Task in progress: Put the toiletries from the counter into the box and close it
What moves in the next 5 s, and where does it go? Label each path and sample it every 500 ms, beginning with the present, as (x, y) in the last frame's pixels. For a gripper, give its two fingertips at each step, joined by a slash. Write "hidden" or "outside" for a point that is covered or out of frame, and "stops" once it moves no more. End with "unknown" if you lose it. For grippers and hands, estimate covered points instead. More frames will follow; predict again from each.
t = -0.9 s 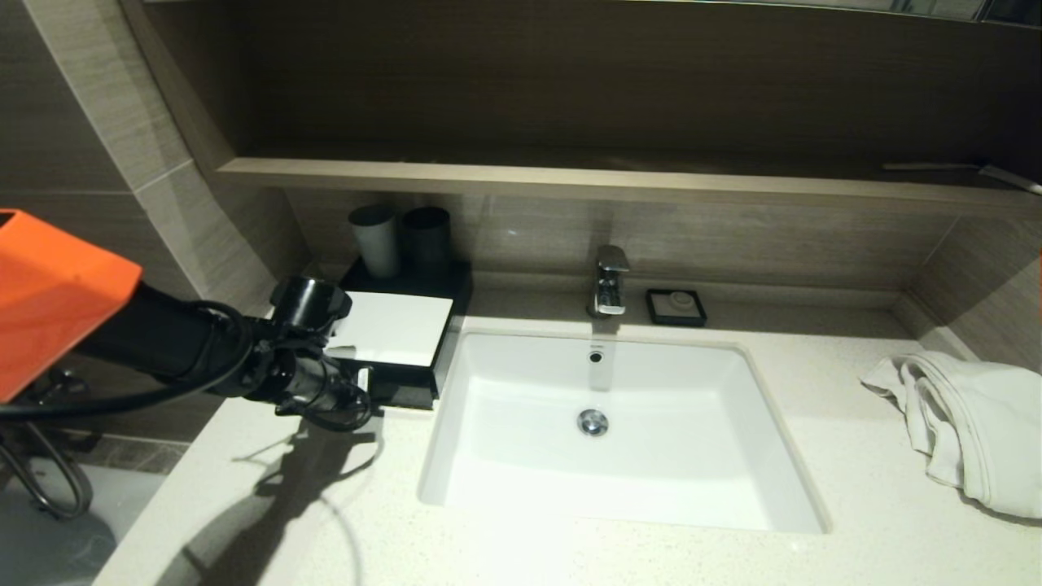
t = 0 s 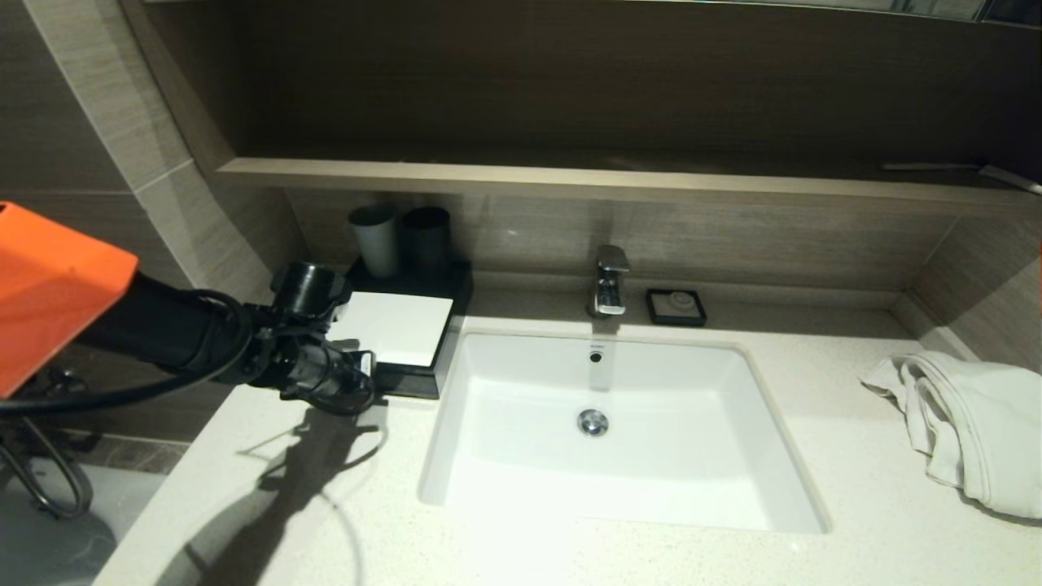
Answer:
robot's left gripper: (352, 384)/(353, 384) (352, 379)/(354, 379) (335, 387)/(337, 387) (272, 389)/(274, 388) (94, 394)/(97, 394) outside outside outside outside outside outside

